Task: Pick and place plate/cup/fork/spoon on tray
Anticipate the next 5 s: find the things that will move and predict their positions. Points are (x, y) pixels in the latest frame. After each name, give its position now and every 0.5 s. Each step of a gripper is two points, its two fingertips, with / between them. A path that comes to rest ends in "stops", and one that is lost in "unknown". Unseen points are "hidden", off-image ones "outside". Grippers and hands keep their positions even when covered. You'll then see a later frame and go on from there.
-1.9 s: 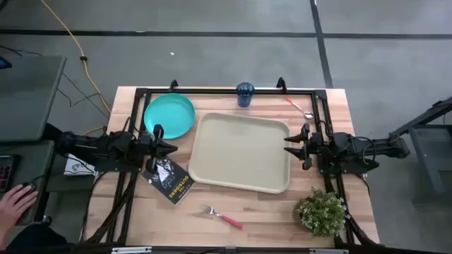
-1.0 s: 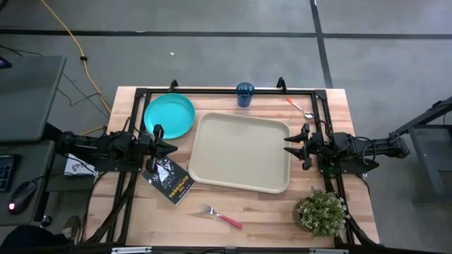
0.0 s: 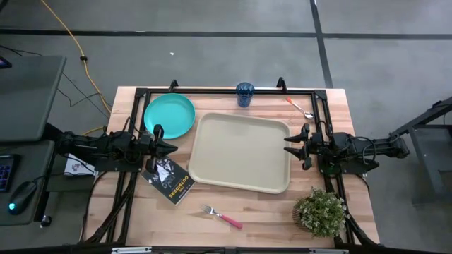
robot's right gripper: (284, 148)/(284, 140) (284, 148)/(284, 140) (284, 148)/(284, 140) (284, 147)/(284, 139) (294, 111)/(297, 106) (287, 108)/(295, 105) (298, 109)/(305, 108) (297, 109)/(304, 109) (297, 111)/(301, 110) (298, 109)/(301, 109) (310, 113)/(310, 113)

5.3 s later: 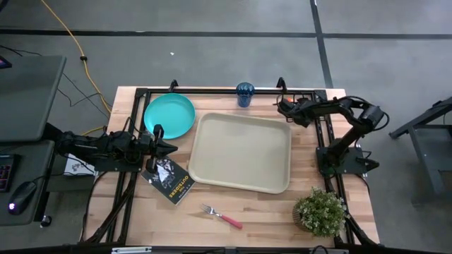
spoon with orange handle: hidden hidden hidden (276, 116) (276, 116) (276, 116) (276, 116) (276, 116) (277, 115) (275, 113) (256, 120)
robot's right gripper: (308, 114)/(308, 114) (306, 116)/(306, 116) (293, 120)/(293, 120) (286, 116)/(286, 116) (293, 125)/(293, 125) (289, 124)/(294, 125) (286, 122)/(293, 124) (285, 121)/(292, 123) (286, 119)/(290, 121) (289, 115)/(290, 115) (277, 111)/(277, 111)

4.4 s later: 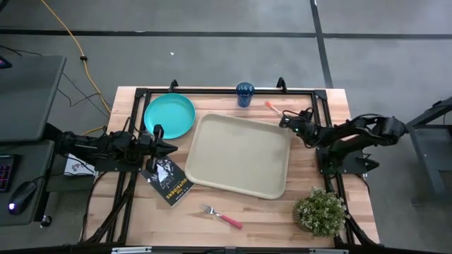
spoon with orange handle: (278, 112) (260, 118) (239, 131) (213, 153) (206, 152) (203, 148) stops
robot's right gripper: (289, 117)/(290, 117) (283, 108)/(283, 108) (249, 128)/(249, 128) (219, 139)/(219, 139) (208, 137)/(208, 137) (210, 134)/(210, 134) (208, 134)/(208, 129) (198, 136)/(198, 132) (193, 144)/(193, 144) (197, 146)/(197, 146) (197, 150)/(197, 150)

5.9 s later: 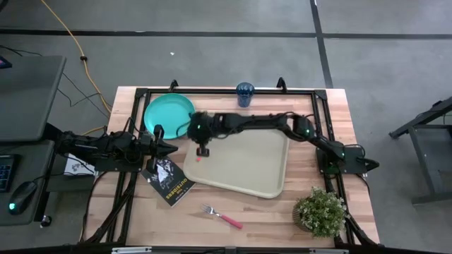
turquoise plate: (169, 116) (169, 116) (169, 116) (169, 116) (169, 116) (169, 116) (169, 116) (169, 116) (169, 113) (185, 114) (210, 123)
robot's left gripper: (178, 149)/(178, 149) (178, 149)/(178, 149) (178, 149)/(178, 149) (178, 149)/(178, 149) (176, 139)/(176, 140) (179, 131)/(184, 137) (176, 139)/(181, 145) (173, 136)/(178, 142) (173, 134)/(174, 136) (186, 132)/(186, 132) (214, 157)/(214, 157)
robot's right gripper: (193, 140)/(193, 140) (204, 134)/(204, 134) (233, 126)/(233, 126) (266, 125)/(266, 125) (267, 127)/(267, 127) (267, 127)/(267, 127) (266, 127)/(266, 127) (266, 127)/(266, 127) (266, 128)/(266, 128) (266, 128)/(266, 128) (267, 122)/(267, 122)

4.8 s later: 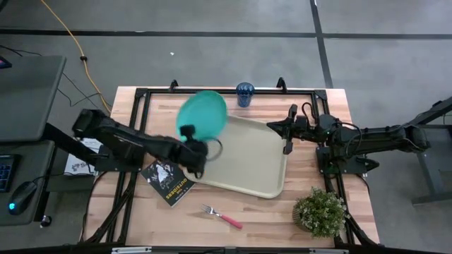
turquoise plate: (201, 116) (224, 132) (242, 146) (243, 151) (245, 154) stops
robot's left gripper: (202, 143)/(202, 143) (231, 169)/(231, 169) (231, 170)/(231, 170) (231, 172)/(231, 173) (238, 177)/(237, 178) (237, 178)/(237, 179) (233, 171)/(229, 178) (215, 197)/(211, 205) (222, 216)/(218, 224) stops

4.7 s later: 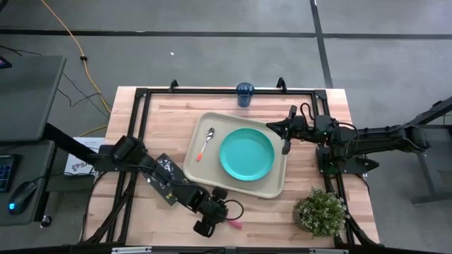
fork with pink handle: (222, 217) (222, 217) (214, 202) (204, 173) (206, 162) (212, 157) stops
robot's left gripper: (223, 213)/(219, 221) (222, 213)/(220, 219) (208, 200)/(208, 201) (199, 169)/(199, 169) (206, 145)/(206, 145) (210, 148)/(210, 148) (216, 149)/(216, 149) (215, 146)/(215, 146) (223, 164)/(223, 164) (221, 172)/(221, 172) (217, 162)/(217, 162)

